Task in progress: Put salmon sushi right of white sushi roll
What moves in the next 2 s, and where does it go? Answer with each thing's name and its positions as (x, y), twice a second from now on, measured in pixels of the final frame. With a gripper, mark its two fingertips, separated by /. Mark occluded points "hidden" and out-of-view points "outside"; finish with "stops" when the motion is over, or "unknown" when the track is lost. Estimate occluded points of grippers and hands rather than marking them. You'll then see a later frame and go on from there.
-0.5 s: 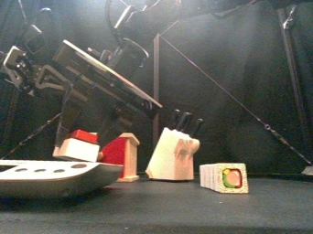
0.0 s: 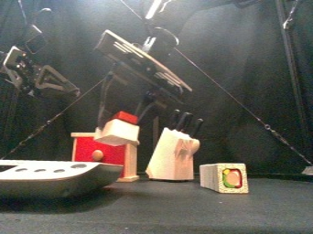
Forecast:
red and white salmon sushi: (117, 130) (163, 118) (221, 130) (264, 146) (278, 164)
robot's right gripper: (108, 112)/(136, 126) (155, 106)/(180, 118) (209, 118)/(236, 128) (243, 135)/(275, 142) (253, 152)/(285, 157)

